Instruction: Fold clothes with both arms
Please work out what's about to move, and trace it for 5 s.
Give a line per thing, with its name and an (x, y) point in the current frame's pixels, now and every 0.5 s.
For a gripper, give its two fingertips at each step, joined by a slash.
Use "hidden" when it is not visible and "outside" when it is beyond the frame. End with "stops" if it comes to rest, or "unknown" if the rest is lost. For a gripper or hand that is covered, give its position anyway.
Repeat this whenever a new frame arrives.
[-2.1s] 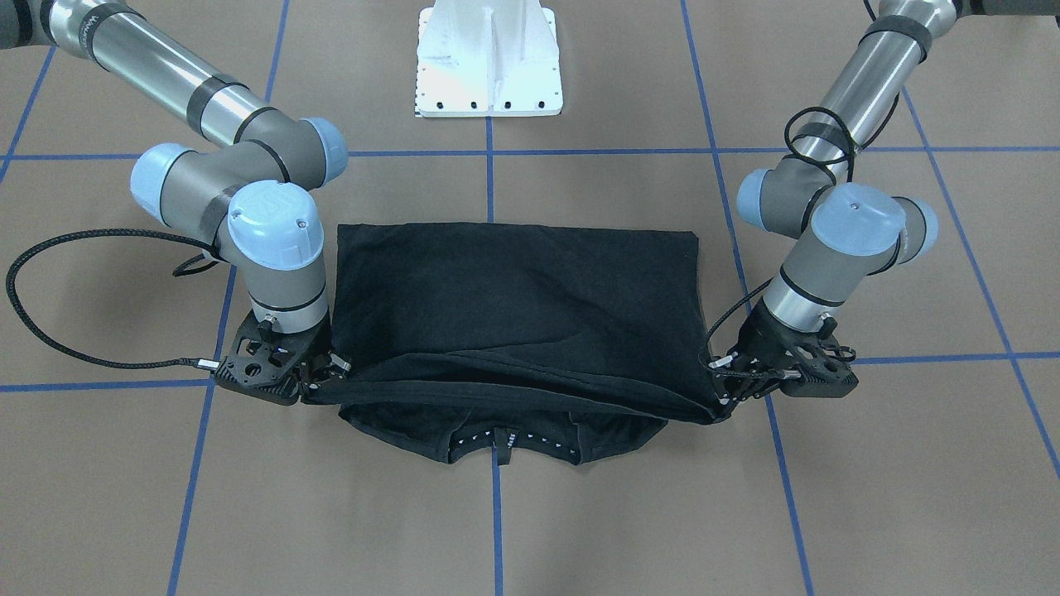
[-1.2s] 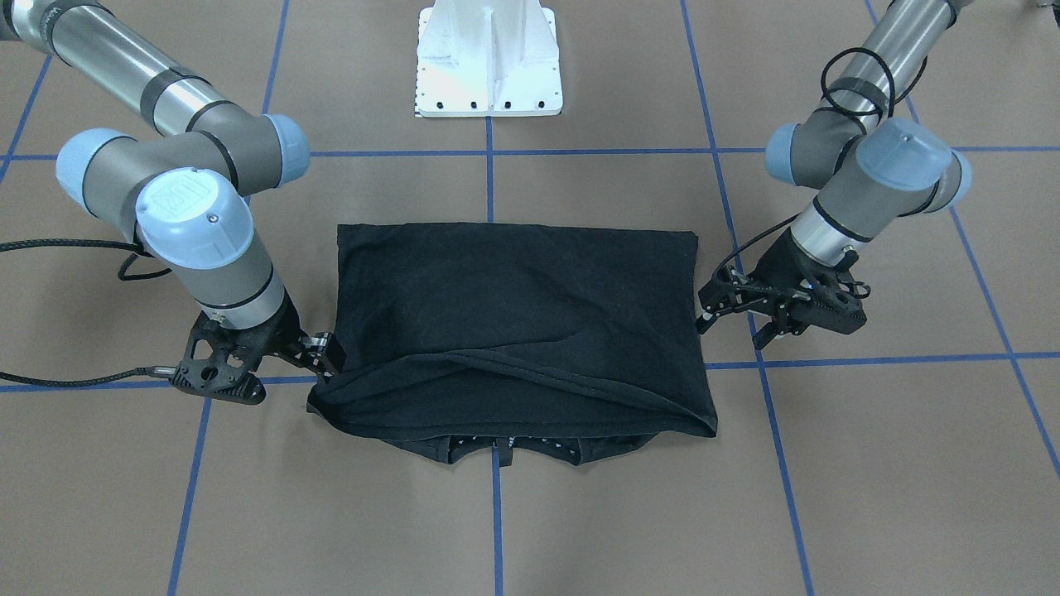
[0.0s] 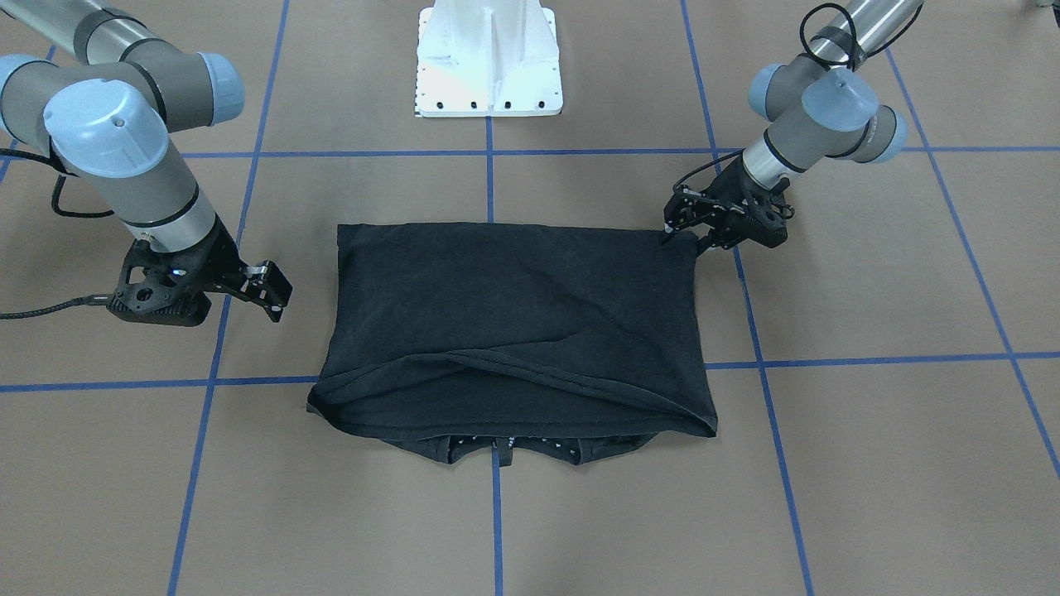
black shirt: (517, 338) (517, 338) (517, 338) (517, 338) (518, 338) (560, 358) (611, 382) (634, 394) (640, 399) stops
robot's left gripper: (694, 256)/(658, 240) (695, 254)/(665, 242) (698, 253)/(672, 241) (683, 247)/(682, 247) (687, 246)/(686, 245) (747, 287)/(746, 287) (825, 421)/(824, 421) (843, 504)/(842, 504) (886, 522)/(843, 502) (908, 455)/(843, 420) (904, 428)/(841, 397)
robot's right gripper: (277, 316)/(212, 311) (278, 316)/(212, 311) (279, 315)/(213, 310) (279, 315)/(214, 310) (282, 314)/(217, 309) (297, 303)/(233, 299) (307, 296)/(243, 294) (312, 294)/(248, 293) (325, 297)/(261, 296) (411, 344)/(351, 338) (475, 366)/(416, 357)

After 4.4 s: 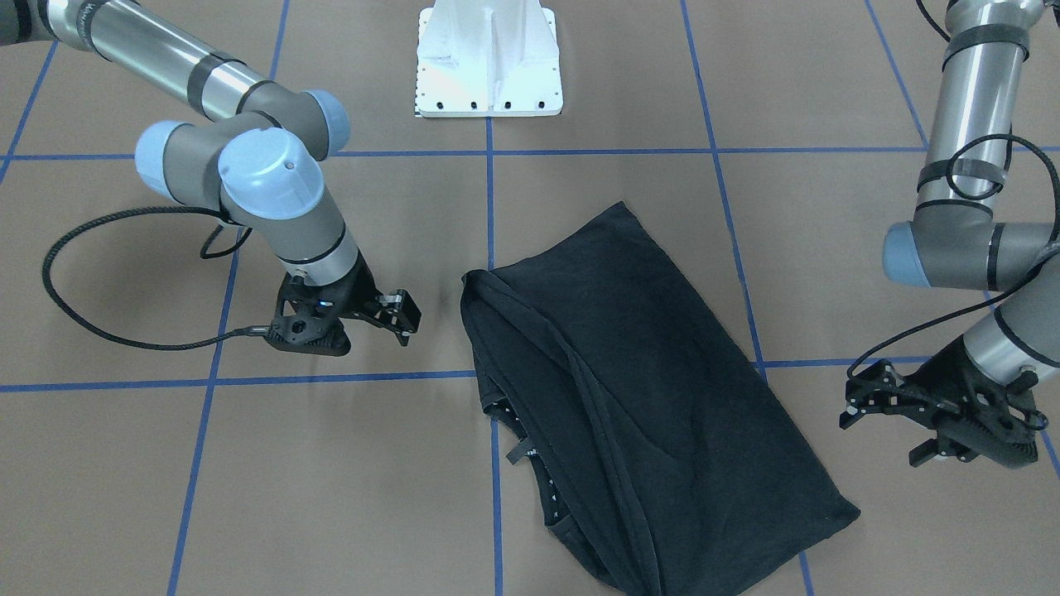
black shirt: (646, 404) (646, 404) (646, 404) (646, 404) (646, 404) (646, 404) (646, 404) (644, 403) (641, 402) (628, 391) (599, 367)
robot's left gripper: (908, 461)/(843, 426) (904, 429)/(841, 399) (903, 425)/(841, 395) stops
robot's right gripper: (400, 338)/(339, 333) (469, 366)/(411, 357) (492, 362)/(437, 355) (498, 352)/(455, 346) (493, 351)/(466, 348) (493, 351)/(468, 348) (491, 351)/(470, 348) (489, 351)/(472, 349) (482, 344)/(481, 344) (473, 286)/(472, 286) (463, 235)/(462, 235)

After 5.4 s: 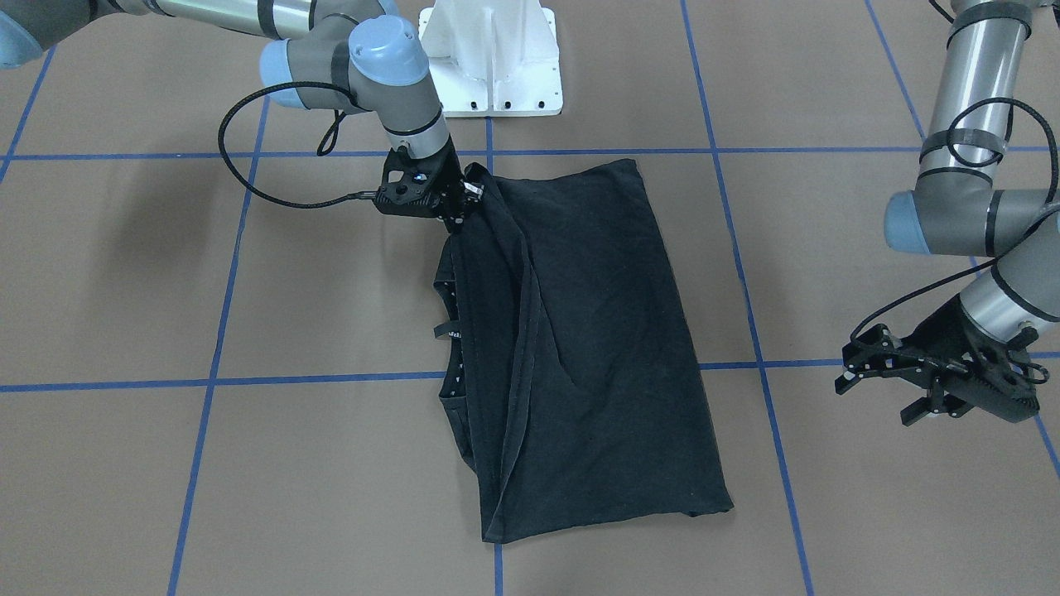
robot's left gripper: (900, 419)/(839, 390) (899, 419)/(838, 389) (888, 416)/(828, 387) (877, 413)/(818, 385) stops
robot's right gripper: (456, 230)/(454, 230) (465, 259)/(427, 255) (503, 295)/(446, 286) (524, 229)/(469, 223) (519, 178)/(473, 180) (522, 179)/(475, 186) (531, 184)/(486, 206) (508, 180)/(481, 214) (489, 169)/(471, 201) (482, 173)/(468, 201) (479, 171)/(466, 196)

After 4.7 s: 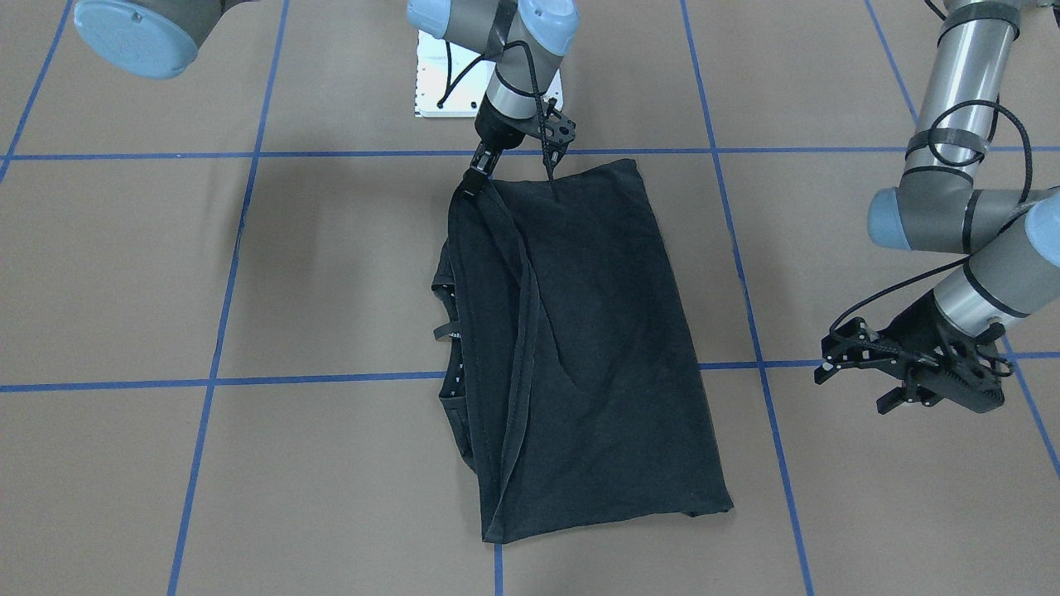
black shirt: (576, 348) (576, 348) (576, 348) (576, 348) (576, 348) (576, 348) (576, 348) (576, 347) (575, 346) (575, 345) (562, 332)
robot's right gripper: (481, 172)/(467, 199) (477, 173)/(466, 196) (477, 175)/(467, 195) (477, 176)/(469, 192) (474, 171)/(469, 181) (474, 172)/(469, 181) (481, 175)/(473, 190) (480, 181)/(474, 192) (476, 186)/(476, 186) (454, 177)/(454, 177) (424, 135)/(424, 135)

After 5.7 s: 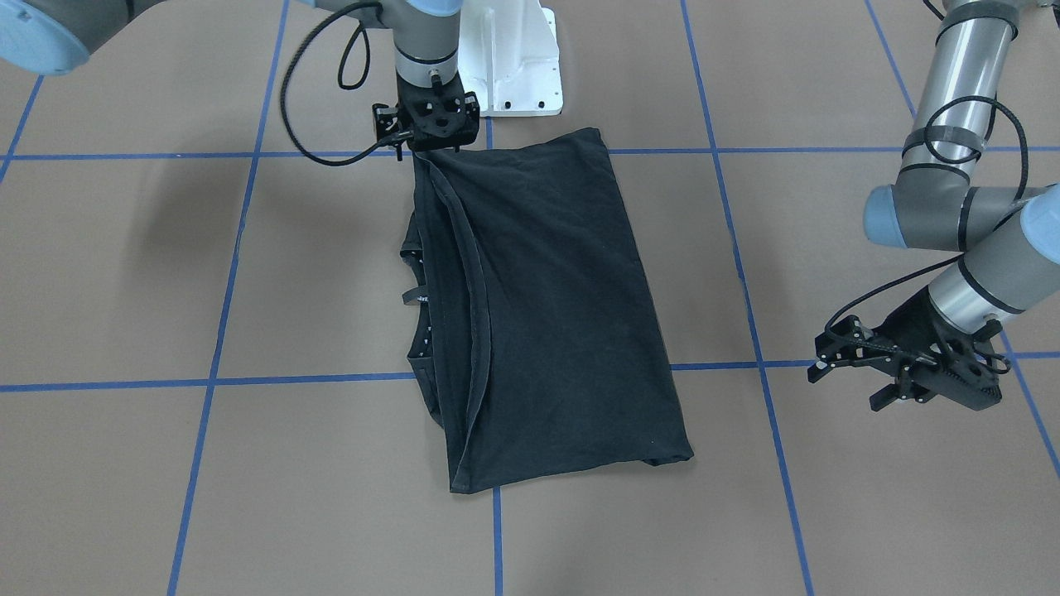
robot's left gripper: (868, 404)/(810, 378) (791, 355)/(739, 335) (701, 247)/(656, 231) (643, 167)/(605, 158) (623, 146)/(590, 143) (604, 147)/(578, 145) (592, 149)/(580, 148) stops
robot's right gripper: (452, 149)/(401, 157) (442, 182)/(383, 180) (399, 195)/(346, 189) (398, 189)/(348, 181) (400, 189)/(350, 181) (401, 188)/(351, 181) (401, 188)/(351, 181) (407, 185)/(358, 178) (430, 189)/(383, 182) (434, 202)/(401, 197) (428, 204)/(405, 201)

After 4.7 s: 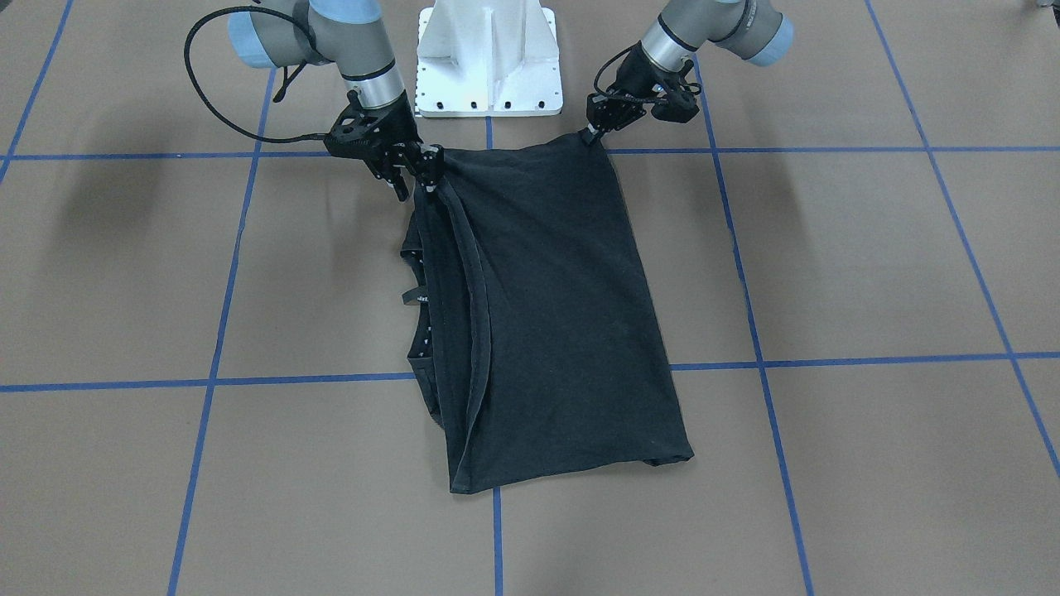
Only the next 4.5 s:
black shirt: (542, 311) (542, 311) (542, 311) (541, 311) (540, 310) (523, 271) (506, 236) (503, 250) (501, 268) (500, 288)
robot's left gripper: (585, 146)/(585, 146) (586, 146)/(585, 146) (586, 146)/(585, 146) (586, 146)/(586, 146) (586, 145)/(586, 145) (581, 120)/(580, 120) (577, 69)/(576, 69) (580, 110)/(579, 110) (576, 176)/(575, 176) (607, 233)/(606, 232)
robot's right gripper: (432, 202)/(403, 199) (430, 206)/(407, 202) (434, 208)/(411, 205) (427, 208)/(420, 207) (425, 203)/(423, 203) (431, 154)/(429, 153) (423, 103)/(421, 103) (403, 133)/(402, 133) (382, 179)/(381, 178) (390, 220)/(388, 219)

